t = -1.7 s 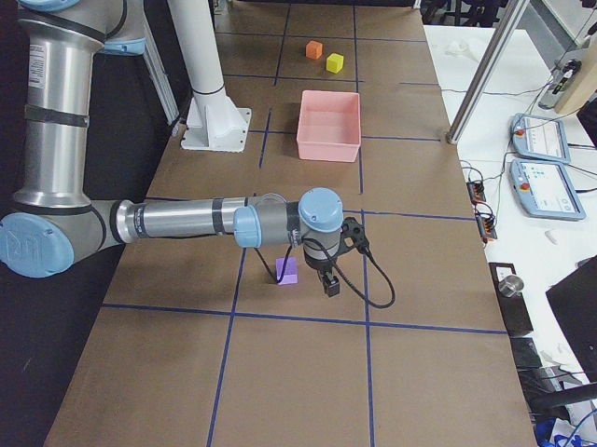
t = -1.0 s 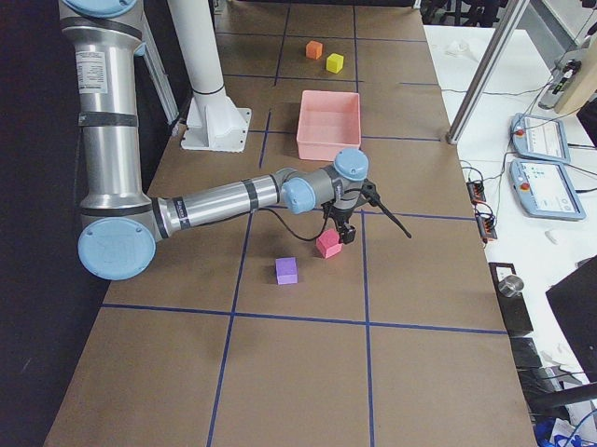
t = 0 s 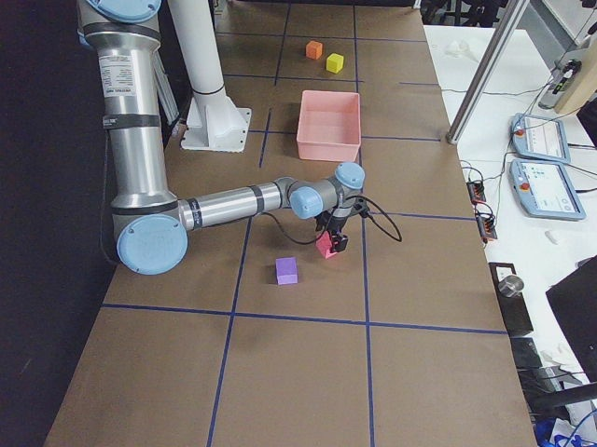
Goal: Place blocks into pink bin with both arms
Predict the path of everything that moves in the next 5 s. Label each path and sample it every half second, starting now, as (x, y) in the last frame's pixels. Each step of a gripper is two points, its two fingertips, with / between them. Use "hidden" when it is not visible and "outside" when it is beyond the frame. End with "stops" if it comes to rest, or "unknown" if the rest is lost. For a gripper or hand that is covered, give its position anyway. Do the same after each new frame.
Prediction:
red block: (328, 243) (336, 227) (343, 210) (347, 156) (336, 135) (319, 136) (317, 135) (317, 135) (317, 135) (317, 135) hidden
robot's left gripper: outside outside outside outside outside outside (345, 4)/(337, 12) (343, 31)/(335, 37) (340, 48)/(332, 55) (336, 57)/(328, 63) (334, 62)/(327, 69)
robot's right gripper: (317, 231)/(330, 251) (319, 233)/(328, 247) (335, 205)/(342, 218) (344, 149)/(345, 162) (333, 109)/(330, 120) (327, 99)/(324, 114) (336, 109)/(337, 124) (348, 134)/(355, 152) (347, 152)/(357, 171) (345, 155)/(356, 175) (345, 157)/(355, 176)

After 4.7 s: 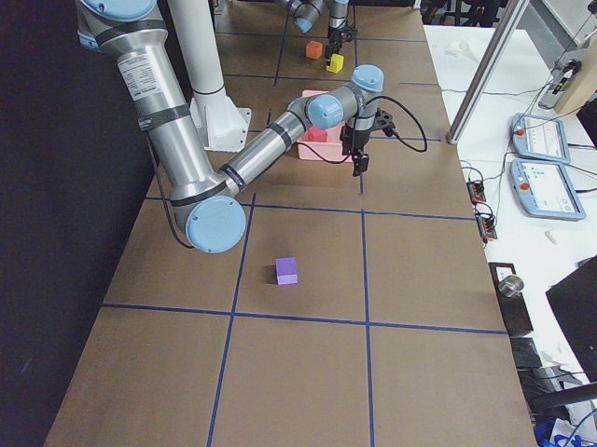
yellow block: (335, 63) (340, 61) (345, 59) (336, 75) (319, 102) (312, 114) stops
purple block: (286, 271) (286, 271) (286, 271) (286, 271) (286, 271) (287, 271) (287, 272) (287, 272) (299, 240) (312, 203) (321, 160)
robot's left gripper: (334, 60)/(327, 67) (334, 65)/(329, 69) (341, 61)/(339, 65) (340, 63)/(340, 68) (329, 71)/(331, 80) (328, 71)/(330, 80) (329, 71)/(330, 80) (329, 71)/(330, 80) (328, 71)/(330, 80) (325, 63)/(321, 71) (327, 48)/(319, 57)
robot's right gripper: (345, 156)/(355, 175) (344, 160)/(355, 179) (335, 178)/(349, 198) (309, 204)/(324, 226) (293, 228)/(303, 253) (292, 243)/(299, 268) (286, 254)/(293, 277) (281, 260)/(288, 282) (286, 247)/(291, 262) (305, 201)/(309, 216) (325, 140)/(326, 153)

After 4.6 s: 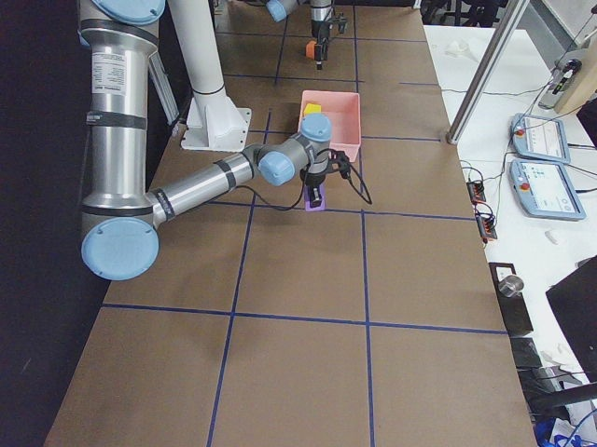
purple block: (314, 197) (323, 153) (331, 110) (341, 112) (341, 115) (333, 117) stops
orange block: (313, 49) hidden hidden (313, 49) (313, 49) (313, 49) (313, 49) (313, 49) (315, 49) (323, 46) (332, 44)
robot's left gripper: (325, 61)/(320, 70) (327, 46)/(319, 54) (328, 31)/(318, 39) (320, 28)/(309, 35) (319, 35)/(310, 42) (318, 38)/(311, 45) (317, 43)/(310, 50) (315, 49)/(308, 56) (312, 53)/(307, 58) (320, 50)/(316, 54) (334, 45)/(331, 50)
robot's right gripper: (309, 192)/(313, 206) (326, 132)/(327, 145) (329, 104)/(328, 114) (330, 99)/(327, 114) (327, 104)/(326, 119) (326, 109)/(324, 124) (325, 113)/(323, 128) (324, 116)/(323, 131) (325, 117)/(324, 132) (329, 120)/(330, 136) (336, 131)/(340, 148)

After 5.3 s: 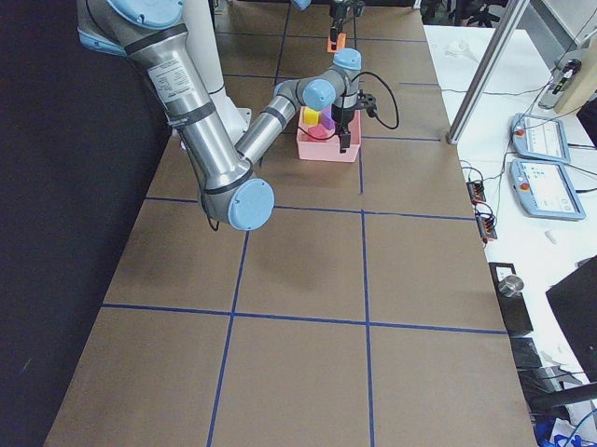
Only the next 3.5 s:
orange block: (336, 43) (337, 79) hidden hidden (347, 138) stops
robot's left gripper: (335, 50)/(333, 55) (334, 78)/(334, 85) (339, 101)/(340, 111) (339, 91)/(338, 102) (346, 59)/(341, 69) (341, 21)/(335, 30) outside outside
robot's right gripper: (340, 142)/(347, 159) (347, 169)/(359, 188) (345, 196)/(360, 217) (328, 228)/(344, 253) (302, 261)/(315, 290) (298, 265)/(309, 296) stops

